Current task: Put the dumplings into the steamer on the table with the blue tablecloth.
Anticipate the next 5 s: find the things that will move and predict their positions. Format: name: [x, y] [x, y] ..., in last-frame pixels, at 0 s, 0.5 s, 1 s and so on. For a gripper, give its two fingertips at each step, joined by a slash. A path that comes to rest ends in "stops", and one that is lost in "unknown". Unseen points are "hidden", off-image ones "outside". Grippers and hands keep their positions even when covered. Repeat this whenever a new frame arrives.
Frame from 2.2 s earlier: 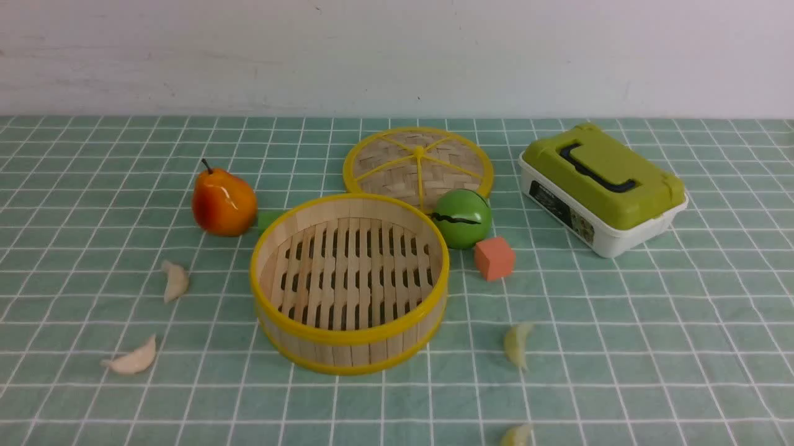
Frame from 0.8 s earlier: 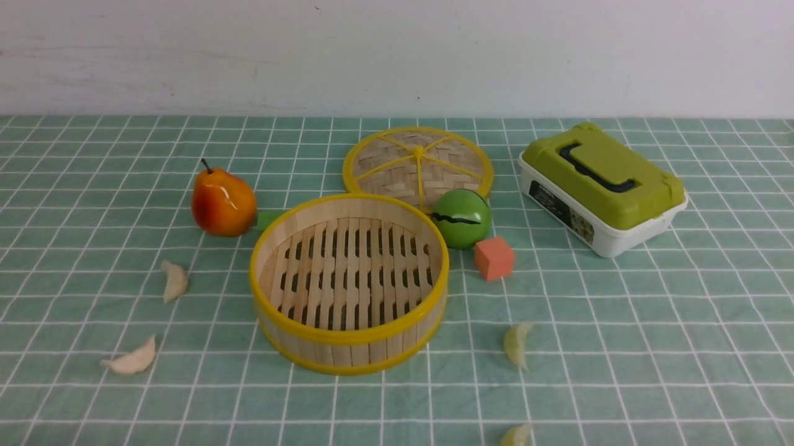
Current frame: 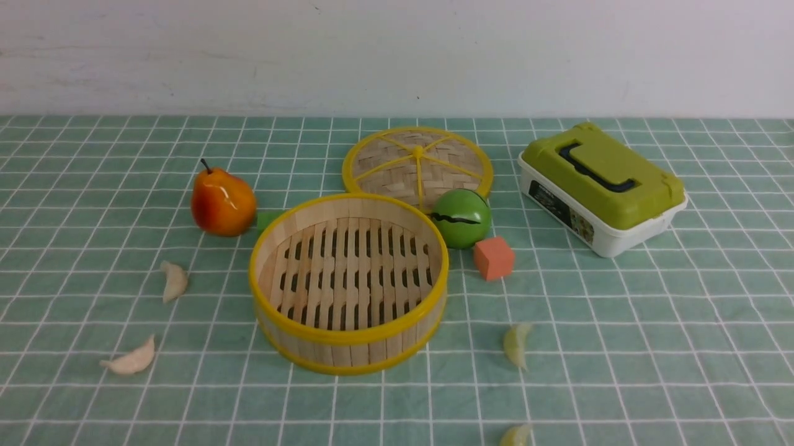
white dumpling: [175, 281] [175, 281] [175, 281] [175, 281] [196, 277] [250, 268] [304, 258] [336, 252] stops
white dumpling: [133, 358] [133, 358] [133, 358] [133, 358] [133, 358] [133, 358] [133, 358] [132, 359] [130, 361] [129, 363] [191, 337]
robot's left gripper: outside outside [219, 292]/[219, 292] [209, 242]/[227, 241] [167, 269]/[206, 260] [184, 246]/[203, 243] [337, 238]/[355, 238] [311, 234]/[351, 234] [142, 292]/[186, 302] [138, 351]/[172, 360] [152, 323]/[174, 324]
robot's right gripper: outside outside [754, 380]/[754, 380] [698, 392]/[699, 392] [685, 390]/[686, 389] [683, 383]/[685, 382] [679, 377]/[682, 375] [673, 378]/[677, 377] [665, 379]/[670, 378] stops

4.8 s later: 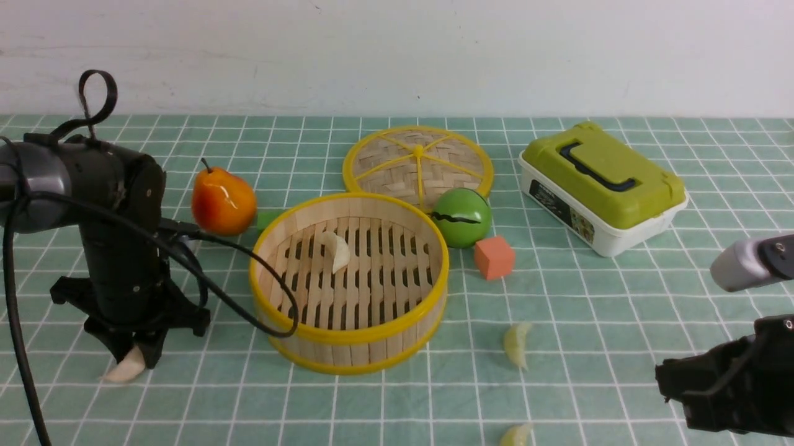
white dumpling: [128, 364] [286, 296] [409, 242] [395, 243] [382, 233] stops
pale green dumpling: [517, 344] [517, 344] [517, 344] [517, 344] [517, 344] [517, 344] [517, 344] [520, 346] [496, 289] [428, 285] [350, 298]
robot's left gripper: [135, 353]/[158, 358] [307, 208]/[324, 198] [414, 236]/[430, 228] [397, 231]/[413, 225] [381, 227]/[417, 215] [294, 116]/[336, 123] [75, 273]/[75, 273] [82, 431]/[82, 431] [90, 422]/[90, 422] [107, 406]/[107, 406] [107, 415]/[108, 415]
robot's right gripper: [660, 379]/[666, 377] [660, 377]/[666, 375] [660, 378]/[666, 376] [660, 383]/[666, 380] [660, 382]/[667, 379] [653, 397]/[667, 392] [534, 348]/[563, 341] [502, 340]/[526, 338] [501, 297]/[521, 295] [324, 293]/[343, 291] [341, 239]/[376, 233]

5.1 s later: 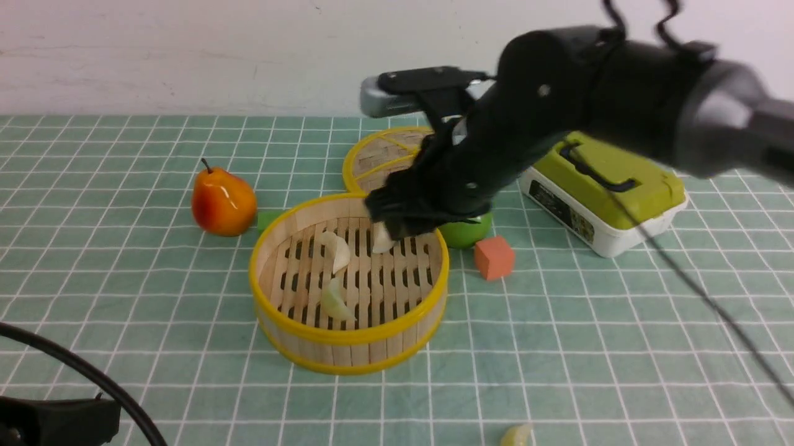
pale green dumpling: [515, 437] hidden hidden [475, 364] hidden [380, 279] stops
robot's left gripper: [107, 415]/[108, 415] [110, 401]/[111, 401] [117, 408]/[118, 409] [118, 397]/[120, 398] [118, 400]/[121, 401] [118, 400]/[122, 401] [117, 400]/[122, 401] [117, 400]/[122, 401] [116, 400]/[123, 401] [115, 405]/[123, 407] [113, 409]/[124, 411]
robot's right gripper: [394, 232]/[429, 221] [488, 409]/[525, 400] outside [383, 252]/[402, 245] [366, 289]/[395, 281] [429, 124]/[468, 113] [599, 301]/[599, 301] [645, 349]/[645, 349] outside outside outside

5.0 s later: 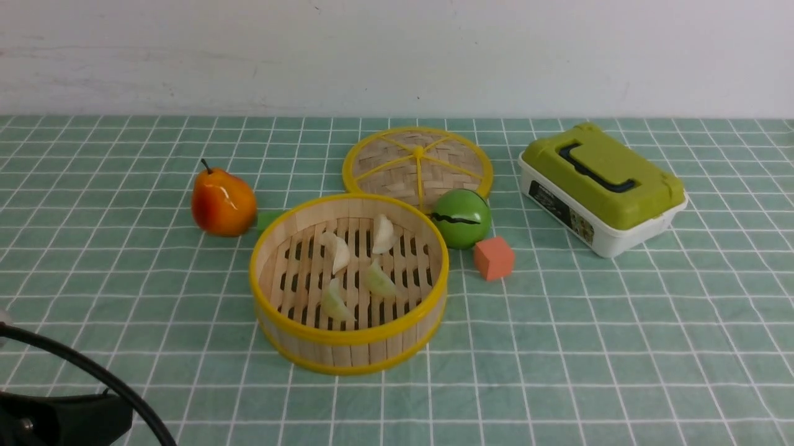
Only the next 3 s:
robot's left gripper: [113, 409]/[124, 411] [112, 409]/[125, 411] [64, 429]/[77, 432] outside outside stops

